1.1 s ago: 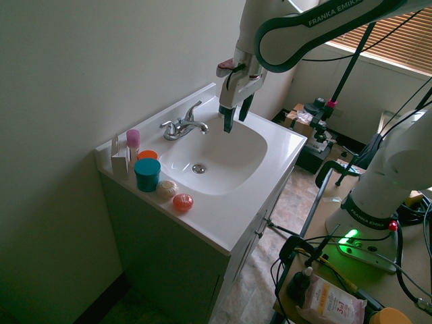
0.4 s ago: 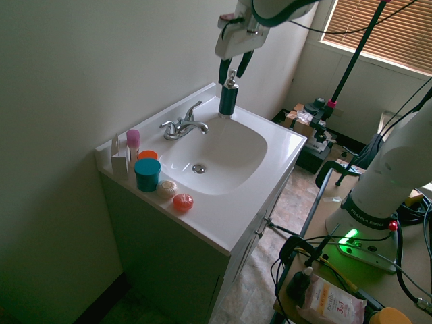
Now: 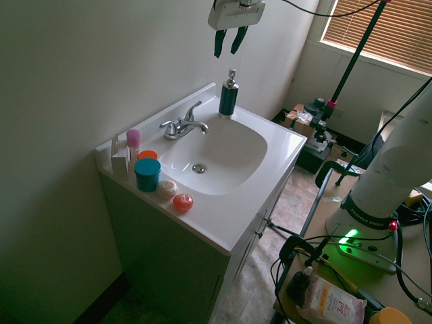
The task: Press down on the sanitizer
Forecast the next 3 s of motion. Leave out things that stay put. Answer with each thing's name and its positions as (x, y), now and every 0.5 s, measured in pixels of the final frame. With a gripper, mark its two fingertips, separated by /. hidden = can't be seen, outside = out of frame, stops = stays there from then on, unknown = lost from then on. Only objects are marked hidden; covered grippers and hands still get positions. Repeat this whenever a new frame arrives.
robot gripper with dark green fingers: (217, 57)/(232, 54) (225, 62)/(233, 61) (231, 67)/(235, 67) (234, 70)/(236, 70) (233, 68)/(235, 68) (232, 64)/(234, 64) (230, 60)/(232, 60)

